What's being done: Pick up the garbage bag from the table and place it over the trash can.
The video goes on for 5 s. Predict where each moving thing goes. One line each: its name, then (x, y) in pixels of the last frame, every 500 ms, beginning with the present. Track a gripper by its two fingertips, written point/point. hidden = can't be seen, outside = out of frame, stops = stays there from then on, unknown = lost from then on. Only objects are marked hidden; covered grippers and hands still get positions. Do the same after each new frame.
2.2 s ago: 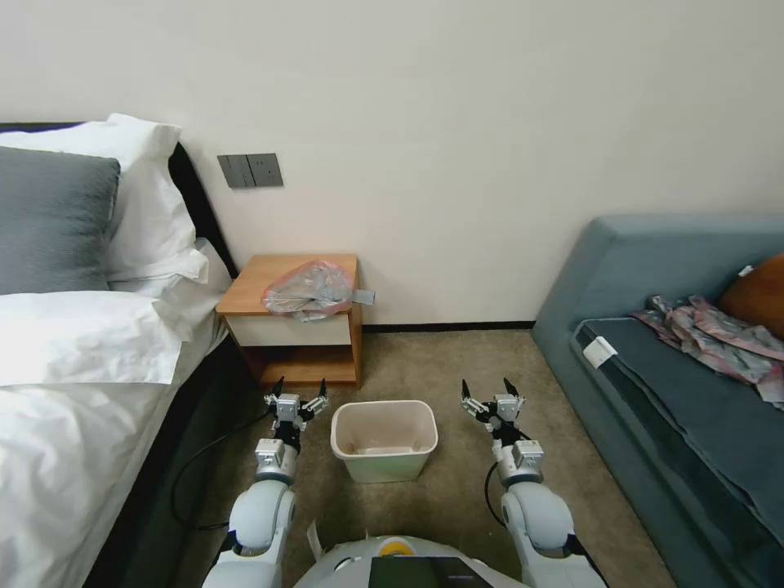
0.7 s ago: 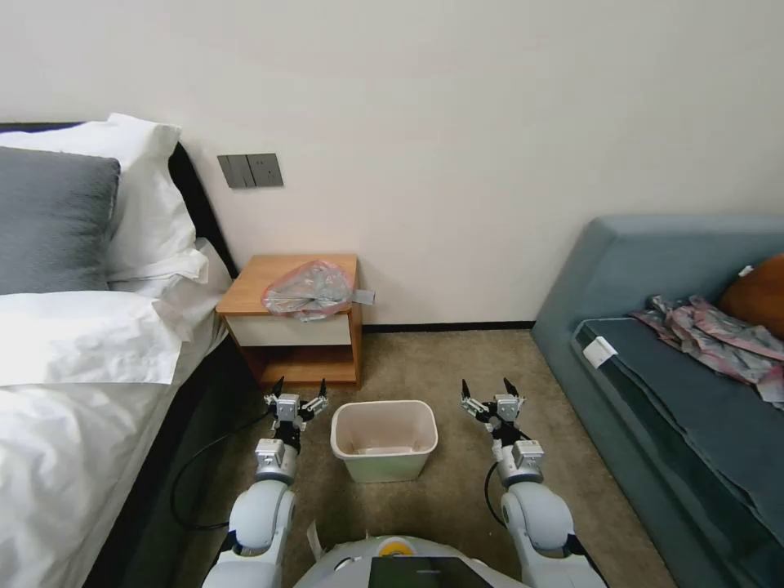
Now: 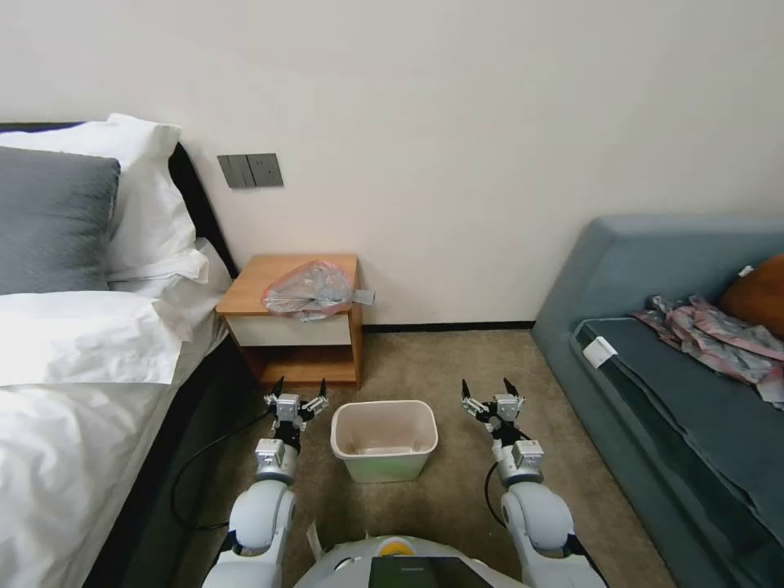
robot's left gripper: (284, 377)/(324, 379) (284, 377)/(324, 379) (284, 378)/(324, 379) (264, 377)/(311, 376) (239, 386)/(293, 382) (239, 386)/(292, 382) (242, 386)/(295, 384) stops
robot's right gripper: (503, 380)/(463, 381) (503, 380)/(463, 381) (503, 380)/(463, 381) (525, 360)/(476, 360) (530, 358)/(479, 356) (483, 349)/(458, 333) (442, 330)/(441, 302) (402, 316)/(405, 287) (380, 313)/(377, 287) (373, 309)/(369, 284) (366, 300)/(363, 288)

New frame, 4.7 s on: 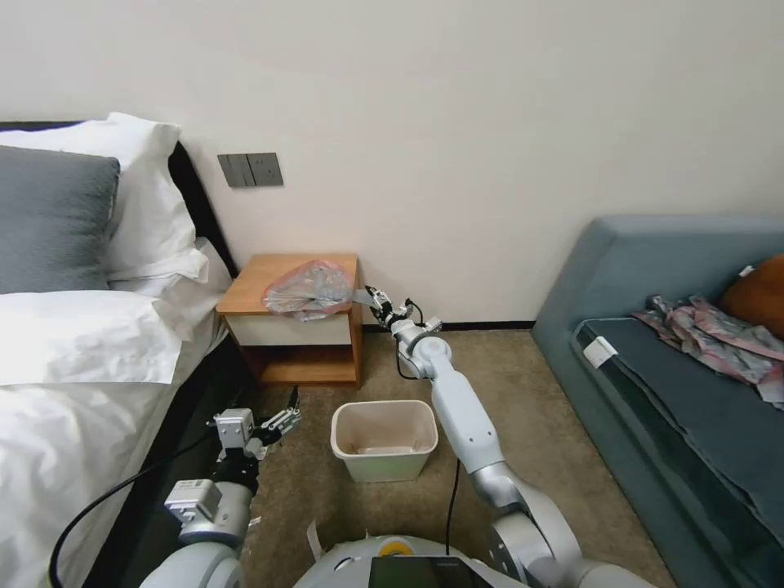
gray garbage bag with pink rim: (311, 290) (311, 290) (312, 297) (307, 326) (325, 380) (330, 426) (328, 438) (331, 436) (336, 433) stops
robot's left gripper: (245, 389)/(296, 386) (245, 389)/(297, 386) (246, 389)/(297, 386) (247, 388)/(298, 385) (255, 380)/(305, 379) (255, 379)/(306, 378) (255, 377)/(306, 376) (256, 370)/(307, 369) (271, 369)/(320, 370) (297, 371)/(342, 378) (318, 388)/(353, 394)
robot's right gripper: (369, 306)/(365, 286) (364, 297)/(363, 291) (367, 297)/(367, 297) (368, 319)/(368, 319) (372, 355)/(372, 355) (380, 398)/(380, 398) (391, 412)/(385, 406) (412, 417)/(393, 401) (427, 407)/(404, 388) (449, 384)/(425, 367) (458, 374)/(433, 358)

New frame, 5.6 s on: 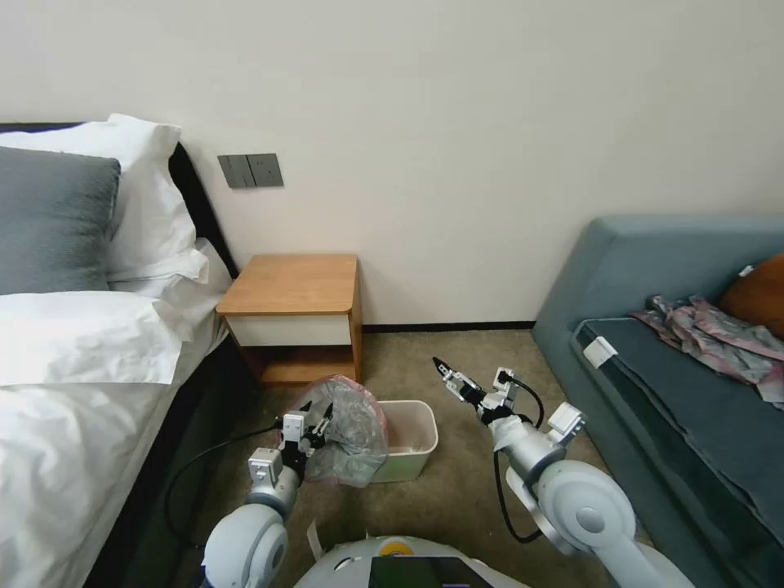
gray garbage bag with pink rim: (338, 432) (337, 432) (336, 432) (339, 431) (346, 429) (350, 428) (353, 427) (353, 422) (349, 410) (345, 398) (342, 393)
pale green trash can: (383, 440) (383, 440) (383, 440) (383, 440) (384, 440) (386, 440) (387, 440) (387, 434) (385, 419) (382, 404) (381, 397)
robot's left gripper: (313, 402)/(333, 404) (299, 410)/(321, 409) (309, 415)/(328, 415) (320, 416)/(336, 416) (328, 416)/(344, 416) (331, 420)/(347, 419) (336, 421)/(349, 420) (343, 423)/(346, 423) (333, 403)/(335, 402) (327, 382)/(329, 381) (329, 380)/(332, 380)
robot's right gripper: (460, 375)/(435, 358) (458, 378)/(433, 361) (459, 377)/(434, 360) (459, 378)/(434, 361) (460, 378)/(435, 361) (460, 381)/(435, 364) (460, 382)/(435, 365) (460, 382)/(435, 365) (450, 370)/(422, 360) (416, 370)/(386, 377) (398, 384)/(365, 391)

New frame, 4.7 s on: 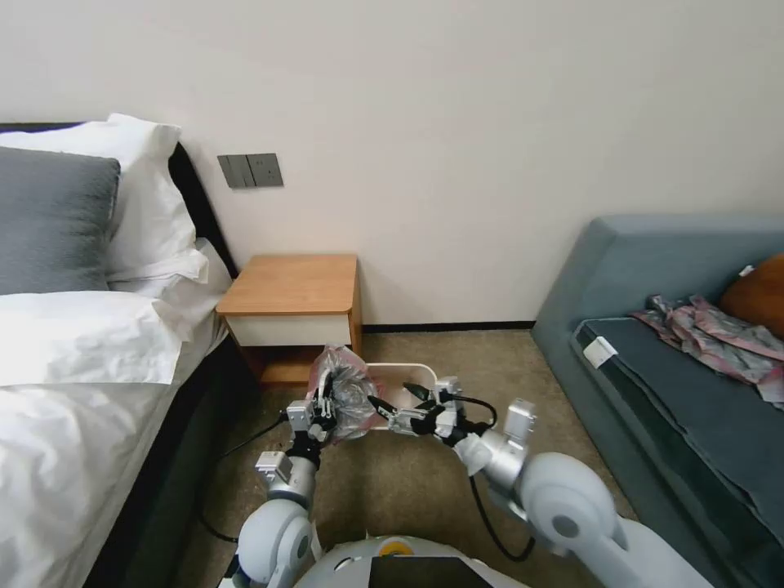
gray garbage bag with pink rim: (343, 393) (342, 392) (341, 391) (341, 391) (341, 391) (342, 391) (343, 392) (342, 390) (344, 388) (351, 381) (357, 375)
pale green trash can: (381, 398) (381, 397) (380, 395) (380, 395) (380, 396) (380, 396) (380, 396) (374, 392) (368, 387) stops
robot's left gripper: (327, 380)/(330, 380) (329, 379)/(332, 379) (326, 375)/(329, 375) (326, 374)/(328, 374) (326, 375)/(328, 375) (327, 375)/(329, 375) (327, 376)/(330, 376) (324, 377)/(326, 376) (313, 374)/(315, 373) stops
robot's right gripper: (404, 384)/(371, 398) (399, 388)/(365, 392) (389, 395)/(357, 388) (379, 391)/(360, 386) (378, 384)/(358, 380) (378, 378)/(360, 376) (369, 376)/(368, 376) (373, 374)/(372, 374) (383, 364)/(383, 364) (399, 343)/(398, 343) (412, 331)/(412, 331)

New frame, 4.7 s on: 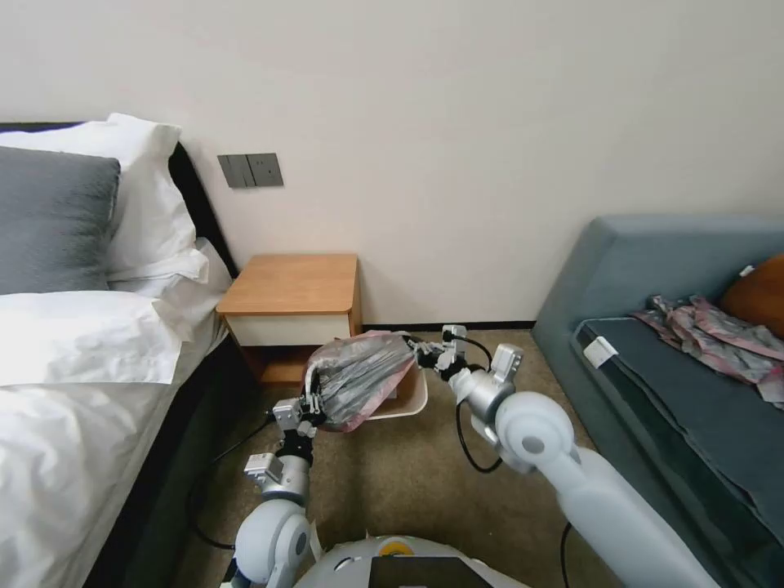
gray garbage bag with pink rim: (355, 377) (358, 374) (353, 371) (352, 369) (351, 363) (350, 360) (351, 355) stops
pale green trash can: (366, 387) (365, 380) (358, 374) (358, 372) (357, 369) (354, 368) (351, 363) stops
robot's left gripper: (314, 376)/(317, 375) (312, 371)/(315, 370) (304, 364)/(307, 363) (306, 360)/(308, 359) (305, 359)/(307, 359) (302, 361)/(304, 361) (299, 354)/(301, 354) stops
robot's right gripper: (404, 335)/(403, 335) (414, 333)/(414, 333) (409, 334)/(409, 334) (408, 330)/(408, 330) (413, 328)/(405, 322) (421, 337)/(397, 324) (405, 376)/(379, 355) (393, 376)/(366, 355) (379, 375)/(352, 356) (364, 369)/(350, 361) (356, 363)/(356, 363)

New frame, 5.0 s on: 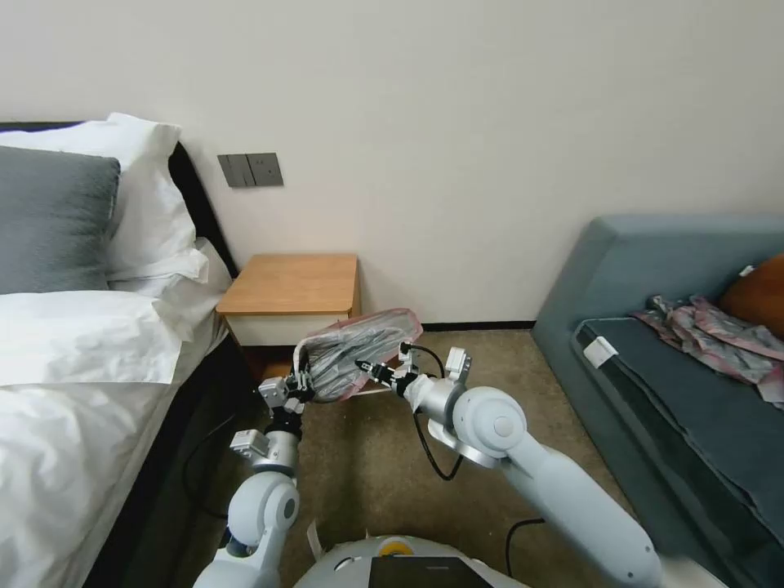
robot's left gripper: (303, 354)/(305, 353) (302, 353)/(305, 352) (301, 352)/(304, 351) (301, 352)/(303, 351) (301, 353)/(303, 353) (302, 354)/(304, 354) (301, 355)/(303, 354) (294, 352)/(297, 352) (287, 352)/(289, 351) (290, 356)/(292, 355) (295, 357)/(296, 356)
robot's right gripper: (356, 363)/(356, 363) (355, 375)/(355, 375) (358, 395)/(358, 395) (376, 398)/(376, 398) (391, 397)/(391, 397) (400, 393)/(400, 393) (403, 393)/(400, 394) (421, 391)/(398, 396) (440, 345)/(410, 342) (421, 339)/(397, 330) (413, 332)/(397, 325)

